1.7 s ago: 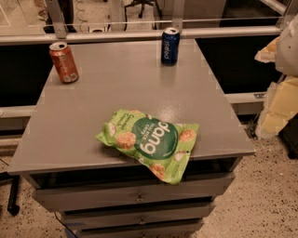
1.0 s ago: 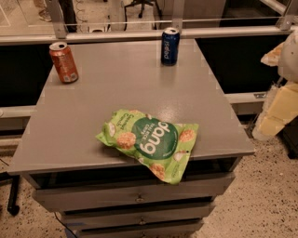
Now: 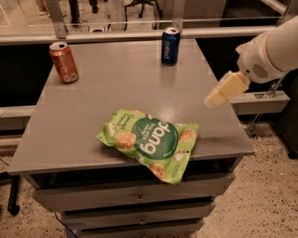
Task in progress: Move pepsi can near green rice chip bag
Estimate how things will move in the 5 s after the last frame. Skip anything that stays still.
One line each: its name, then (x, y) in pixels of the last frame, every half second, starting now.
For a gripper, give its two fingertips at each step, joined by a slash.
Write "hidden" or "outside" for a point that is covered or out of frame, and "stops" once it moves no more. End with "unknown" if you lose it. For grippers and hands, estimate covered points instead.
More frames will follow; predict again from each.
blue Pepsi can: (170, 46) (170, 46) (170, 46) (170, 46) (170, 46) (170, 46) (170, 46) (170, 46) (169, 47) (166, 48) (165, 49)
robot gripper: (207, 102)/(237, 50) (192, 81)/(228, 38) (179, 66)/(218, 33) (167, 57)/(204, 31) (156, 52)/(187, 31) (149, 53)/(179, 30) (149, 57)/(179, 32) (152, 59)/(180, 36) (156, 57)/(175, 42) (159, 57)/(170, 45) (157, 58)/(169, 46)

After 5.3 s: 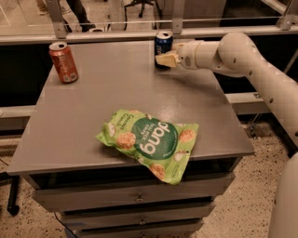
blue Pepsi can: (163, 50) (160, 48) (158, 48) (153, 51) (152, 58) (161, 65) (176, 68) (191, 75) (200, 88) (205, 96) (205, 98)
robot gripper: (156, 59)/(168, 47) (153, 57)/(164, 45) (152, 57)/(163, 45) (147, 62)/(159, 47) (146, 70)/(157, 53) (156, 78)/(166, 60) (170, 81)/(181, 63) (184, 88)/(195, 69) (192, 99)/(204, 82) (197, 108)/(211, 92) (197, 110)/(211, 94)

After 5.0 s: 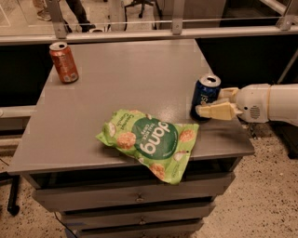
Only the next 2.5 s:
robot gripper: (197, 110)/(211, 94) (198, 113)/(214, 93) (203, 119)/(223, 90) (217, 112)/(234, 75) (221, 93)/(240, 49) (220, 68)/(243, 17)

